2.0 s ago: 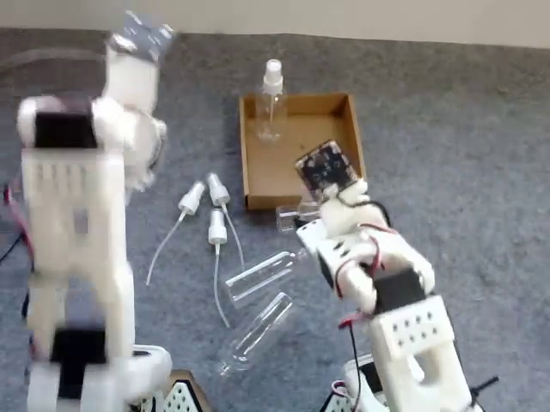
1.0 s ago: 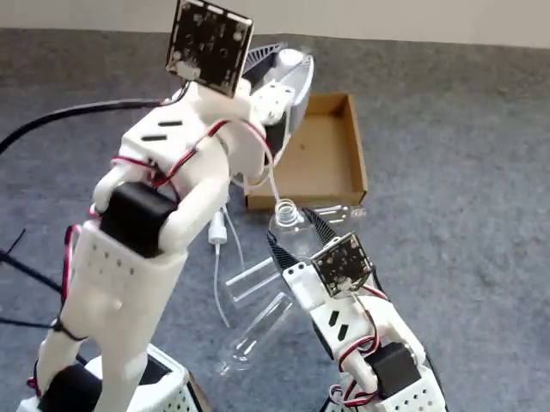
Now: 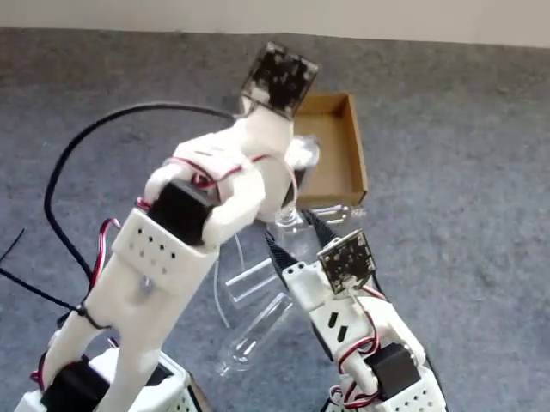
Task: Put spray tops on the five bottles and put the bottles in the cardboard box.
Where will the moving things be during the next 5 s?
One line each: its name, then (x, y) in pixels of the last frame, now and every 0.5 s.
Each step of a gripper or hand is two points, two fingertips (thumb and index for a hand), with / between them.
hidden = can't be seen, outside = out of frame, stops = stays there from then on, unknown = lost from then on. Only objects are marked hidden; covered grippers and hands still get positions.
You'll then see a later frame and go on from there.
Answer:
clear plastic bottle: (294, 236) (294, 236) (294, 236) (294, 236) (294, 236) (295, 236) (291, 206) (276, 181) (252, 194) (315, 161) (330, 118)
white spray top: (297, 167) (288, 194) (286, 200) (288, 203) (288, 206) (286, 205) (281, 167) (265, 138) (232, 157) (307, 123) (328, 86)
left gripper: (292, 137)/(315, 141) (278, 174)/(305, 182) (273, 161)/(305, 173) (256, 149)/(286, 160) (255, 161)/(278, 167) (238, 165)/(260, 167) (224, 189)/(247, 192) (222, 214)/(243, 219) (219, 211)/(240, 216) (225, 208)/(246, 213) (217, 205)/(237, 209)
right gripper: (266, 233)/(304, 210) (269, 235)/(304, 210) (269, 235)/(305, 209) (269, 231)/(305, 209) (270, 231)/(305, 210) (271, 232)/(306, 208) (266, 200)/(302, 180) (247, 173)/(286, 158) (215, 189)/(253, 172) (289, 148)/(328, 139) (312, 106)/(345, 103)

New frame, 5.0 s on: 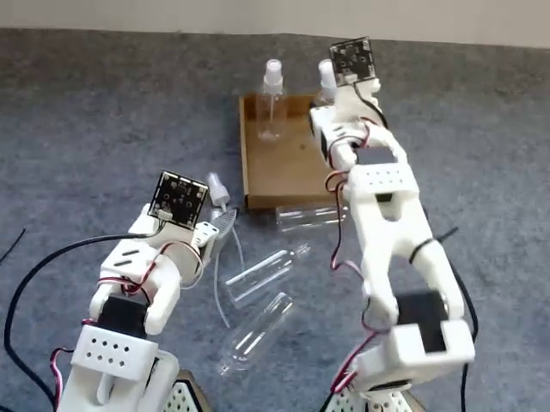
right gripper: (312, 106)/(345, 103) (312, 107)/(345, 103) (311, 108)/(345, 103) (311, 108)/(345, 103) (320, 117)/(356, 114) (330, 127)/(367, 126) (322, 158)/(359, 159) (302, 199)/(333, 208) (307, 199)/(336, 217) (336, 208)/(364, 228) (351, 216)/(379, 236)

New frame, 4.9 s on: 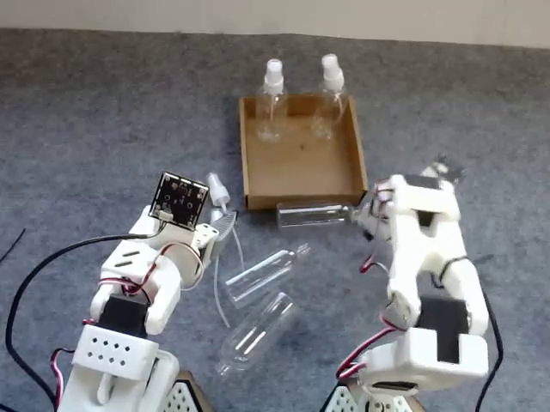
clear plastic bottle: (271, 113) (271, 113) (271, 113) (271, 113) (271, 113) (271, 113) (271, 113) (271, 113) (271, 113) (271, 113) (274, 96)
clear plastic bottle: (330, 113) (330, 113) (330, 113) (329, 112) (329, 111) (328, 110) (328, 110) (328, 110) (328, 110) (328, 110) (327, 93)
clear plastic bottle: (318, 215) (319, 215) (320, 216) (350, 213) (388, 209) (404, 202) (393, 195) (404, 212) (467, 279) hidden hidden
clear plastic bottle: (264, 276) (264, 276) (264, 276) (264, 276) (264, 276) (264, 276) (264, 276) (264, 276) (264, 276) (264, 276) (280, 254)
clear plastic bottle: (258, 333) (258, 333) (258, 333) (258, 333) (258, 333) (258, 333) (258, 333) (258, 333) (258, 333) (258, 333) (277, 308)
white spray top: (273, 86) (273, 86) (273, 86) (273, 85) (273, 85) (273, 84) (273, 84) (273, 84) (273, 84) (273, 84) (278, 69)
white spray top: (333, 82) (333, 82) (333, 82) (333, 80) (333, 78) (333, 77) (333, 77) (333, 77) (333, 77) (333, 77) (330, 65)
white spray top: (223, 204) (223, 204) (223, 204) (223, 204) (223, 204) (223, 204) (223, 204) (223, 204) (223, 204) (223, 204) (232, 186)
white spray top: (217, 244) (217, 244) (217, 244) (217, 244) (217, 244) (217, 244) (217, 244) (217, 244) (217, 244) (217, 244) (227, 223)
cardboard box: (302, 151) (302, 151) (302, 151) (302, 151) (303, 150) (303, 149) (303, 149) (303, 149) (303, 149) (303, 149) (305, 130)
grey felt mat: (275, 221) (275, 221) (275, 221) (275, 221) (275, 221) (275, 221) (275, 221) (275, 221) (275, 221) (275, 221) (281, 202)
right gripper: (359, 215)/(387, 237) (318, 219)/(348, 231) (276, 224)/(310, 226) (313, 218)/(343, 224) (369, 209)/(393, 222) (400, 195)/(422, 213) (396, 176)/(422, 196) (400, 192)/(435, 210) (416, 215)/(463, 233) (432, 215)/(485, 229) (416, 189)/(461, 196)

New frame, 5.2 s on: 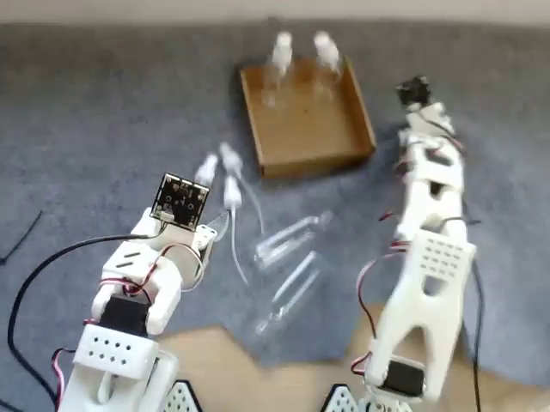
clear plastic bottle: (276, 84) (274, 98) (295, 139) (292, 144) stops
clear plastic bottle: (326, 82) (323, 97) (329, 146) (329, 153) stops
clear plastic bottle: (290, 239) (279, 243) (273, 269) (271, 276) stops
clear plastic bottle: (290, 292) (278, 296) (269, 327) (264, 331) stops
white spray top: (281, 58) (270, 97) (284, 176) (280, 181) stops
white spray top: (328, 57) (315, 108) (309, 216) (308, 223) stops
white spray top: (200, 184) (191, 184) (189, 199) (186, 206) stops
white spray top: (238, 174) (238, 168) (235, 185) (233, 190) stops
white spray top: (233, 209) (228, 211) (221, 229) (218, 236) stops
cardboard box: (307, 117) (301, 118) (302, 137) (302, 143) stops
water bottle with red cap: hidden hidden (510, 272) (496, 307) (483, 317) (484, 316) (484, 316) (483, 316) (491, 316) (510, 315) (530, 314)
grey felt mat: (285, 189) (280, 191) (278, 211) (277, 216) stops
left gripper: (209, 207)/(229, 211) (209, 207)/(229, 211) (209, 207)/(229, 211) (209, 207)/(229, 211) (205, 209)/(226, 213) (186, 218)/(212, 221) (173, 231)/(203, 236) (161, 250)/(190, 254) (144, 263)/(175, 265) (146, 273)/(177, 275) (147, 283)/(178, 285)
right gripper: (404, 172)/(443, 176) (407, 168)/(442, 173) (417, 179)/(450, 182) (432, 182)/(464, 183) (448, 184)/(480, 188) (400, 226)/(430, 225) (365, 261)/(393, 256) (355, 277)/(382, 270) stops

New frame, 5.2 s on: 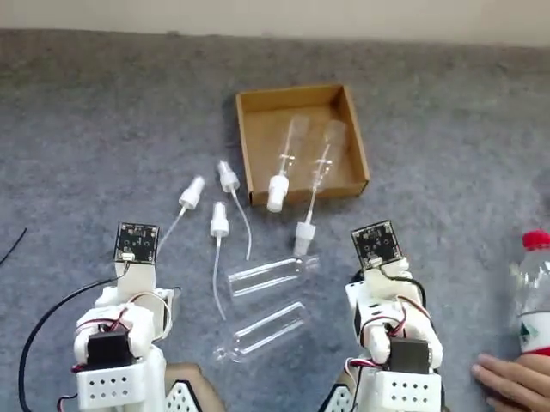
clear plastic bottle: (292, 144) (295, 157) (295, 157) (295, 157) (295, 157) (295, 157) (295, 157) hidden hidden hidden hidden
clear plastic bottle: (329, 153) (333, 167) (333, 167) (333, 167) (333, 167) (333, 167) (333, 167) hidden hidden hidden (367, 131)
clear plastic bottle: hidden hidden hidden hidden hidden hidden hidden (436, 170) (437, 196) (438, 222) (439, 237)
clear plastic bottle: (271, 276) (269, 291) stops
clear plastic bottle: (264, 331) (260, 348) stops
white spray top: (280, 181) (281, 195) (281, 195) (281, 195) (281, 195) (281, 195) (281, 195) hidden hidden hidden (229, 164)
white spray top: (308, 223) (308, 239) (308, 239) (308, 239) (308, 239) (308, 239) (308, 239) hidden hidden hidden (309, 238)
white spray top: (233, 190) (234, 201) (234, 201) (234, 201) (234, 201) (234, 201) (234, 201) (234, 201) hidden hidden hidden
white spray top: (218, 236) (217, 247) stops
cardboard box: (302, 143) (305, 156) stops
hand on the left: (519, 359)/(480, 358) outside outside outside outside outside outside (297, 116)/(272, 97) (279, 133)/(259, 117) (261, 150)/(246, 137) (240, 155)/(225, 149)
hand on the right: outside outside outside outside outside outside outside (439, 197)/(442, 143) (409, 172)/(410, 121) (380, 148)/(378, 99) (360, 143)/(357, 98)

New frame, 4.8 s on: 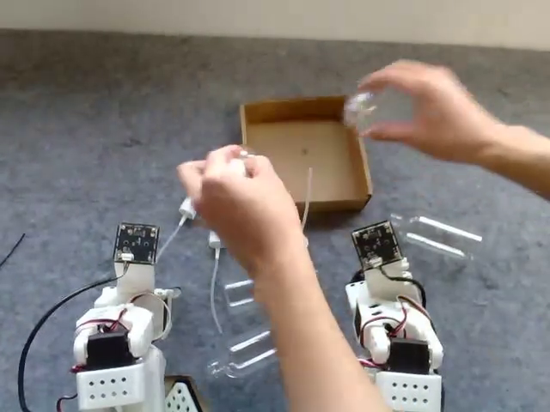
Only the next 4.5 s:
clear plastic bottle: hidden hidden (278, 230) (270, 234) (255, 240) (244, 244) (247, 242) (242, 249) stops
clear plastic bottle: (360, 112) (376, 161) (392, 211) (399, 232) stops
clear plastic bottle: (269, 289) (270, 289) (270, 289) (279, 281) (292, 268) (304, 256) (308, 248) (290, 245) stops
clear plastic bottle: (260, 348) (260, 348) (260, 348) hidden hidden hidden hidden (226, 284) stops
white spray top: (239, 167) (214, 159) (189, 151) (192, 185) (215, 247) (233, 293) (229, 279) hidden (201, 179) (201, 179)
white spray top: (302, 235) (319, 241) (335, 247) (344, 250) (347, 251) stops
white spray top: (217, 247) (217, 247) (217, 247) (212, 247) (203, 246) (196, 245) stops
hand on the left: (250, 160)/(238, 149) (226, 148)/(205, 148) (201, 136)/(171, 146) (209, 167)/(171, 179) (237, 227)/(192, 234) (257, 268)/(204, 272) (244, 226)/(188, 233) (236, 167)/(206, 158) outside outside
hand on the right: (362, 134)/(359, 86) (358, 156)/(354, 116) (353, 178)/(348, 145) (345, 203)/(331, 178) (335, 230)/(306, 214) (327, 248)/(287, 241) (341, 210)/(308, 215) (422, 119)/(393, 102) outside outside

